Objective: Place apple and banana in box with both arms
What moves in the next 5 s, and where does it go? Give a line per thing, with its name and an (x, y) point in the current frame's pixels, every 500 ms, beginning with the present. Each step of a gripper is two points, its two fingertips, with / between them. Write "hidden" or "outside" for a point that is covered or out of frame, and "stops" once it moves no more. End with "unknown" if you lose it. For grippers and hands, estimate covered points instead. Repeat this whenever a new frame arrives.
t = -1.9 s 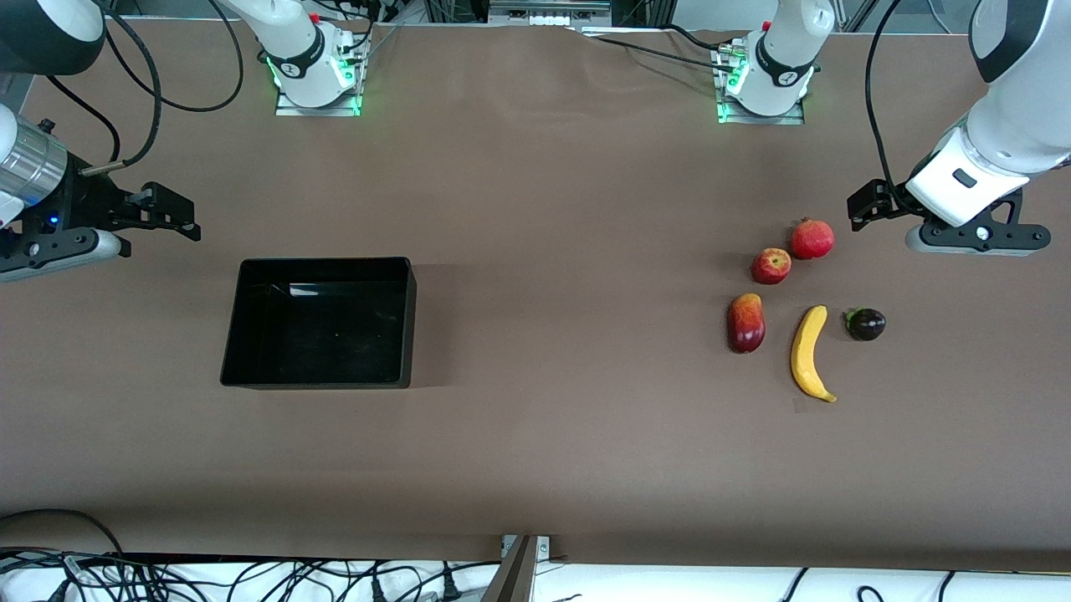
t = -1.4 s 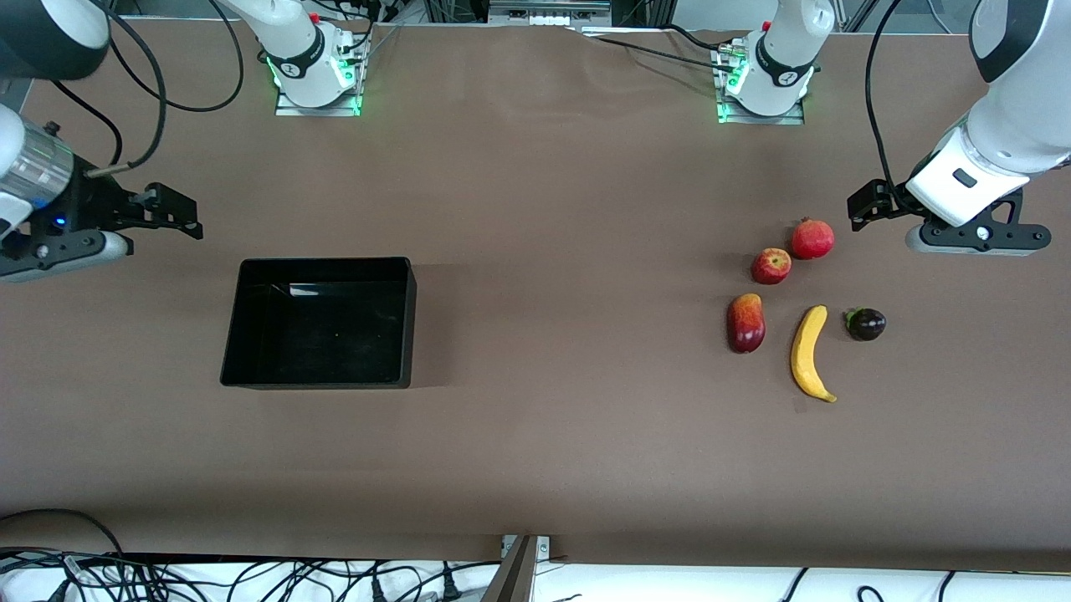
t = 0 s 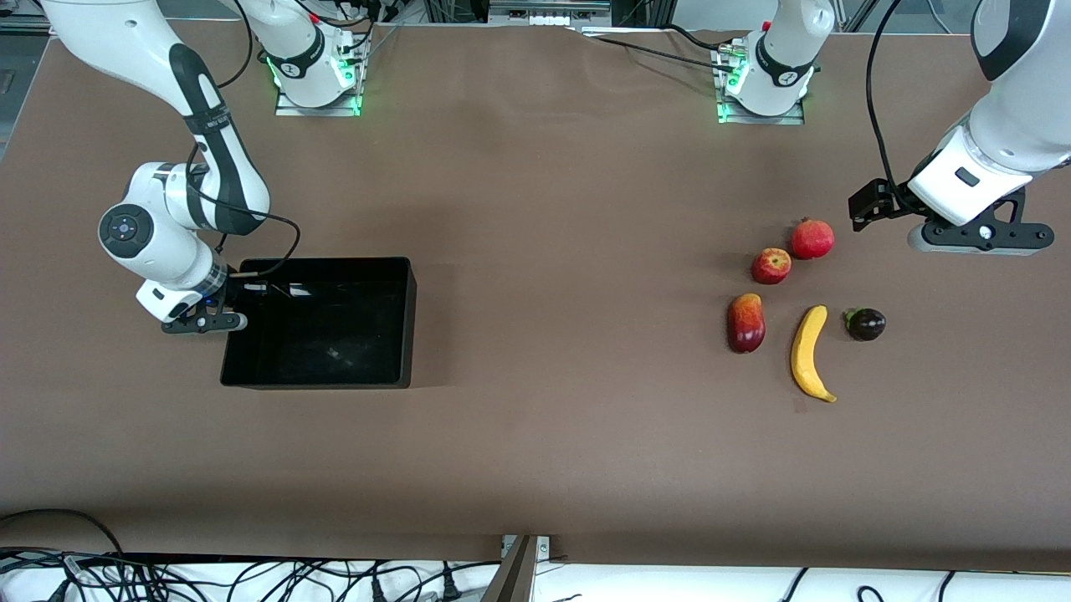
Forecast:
black box: (318, 323) (436, 310) (554, 298) (632, 303) (649, 309) stops
robot's left gripper: (857, 226)/(923, 228) (857, 226)/(924, 228) (863, 227)/(930, 228) (847, 236)/(910, 238) (807, 253)/(863, 256) (769, 262)/(816, 270) (756, 259)/(799, 273) (751, 266)/(780, 277) (784, 259)/(817, 269) (696, 257)/(729, 258) (664, 279)/(694, 279)
robot's right gripper: (240, 307)/(261, 305) (294, 310)/(297, 310) (458, 287)/(461, 286) (552, 282)/(554, 282) (567, 280)/(570, 281) (563, 285)/(581, 285) (446, 304)/(500, 301) (305, 243)/(367, 239) (196, 181)/(259, 175) (150, 193)/(214, 188) (135, 198)/(202, 195)

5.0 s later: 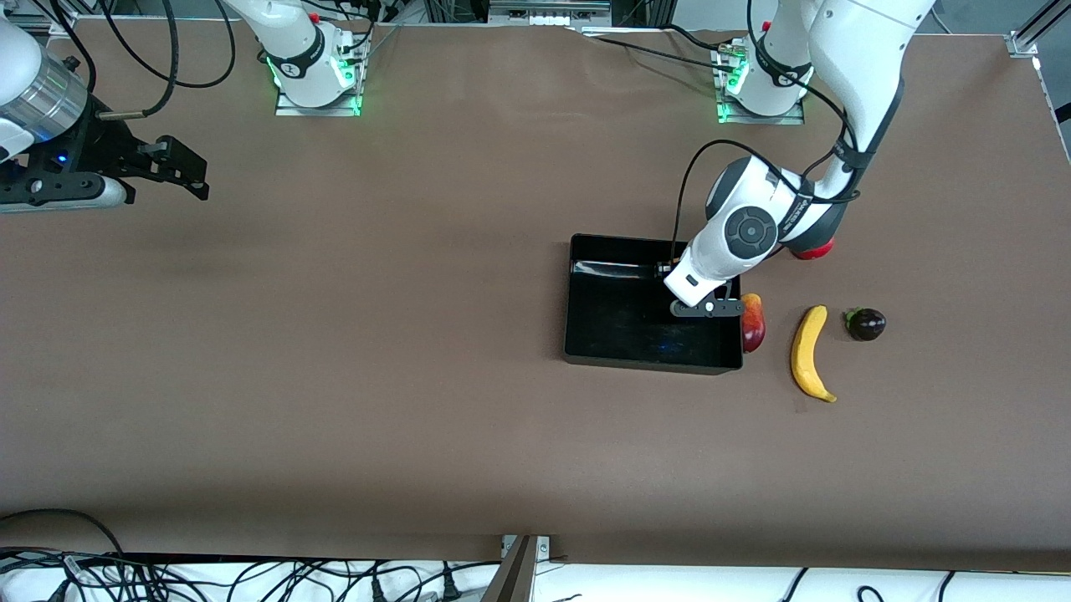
yellow banana: (810, 353) (810, 353) (810, 353) (809, 352) (807, 343) (804, 335) (722, 294) (636, 288) (613, 300) stops
robot's left gripper: (665, 279)/(694, 278) (680, 270)/(727, 267) (780, 301)/(834, 310) (788, 343)/(834, 357) (794, 346)/(818, 354) (794, 334)/(810, 340) (697, 279)/(715, 282) (602, 285)/(618, 287) (599, 302)/(627, 304) (682, 315)/(737, 314) (810, 279)/(878, 279)

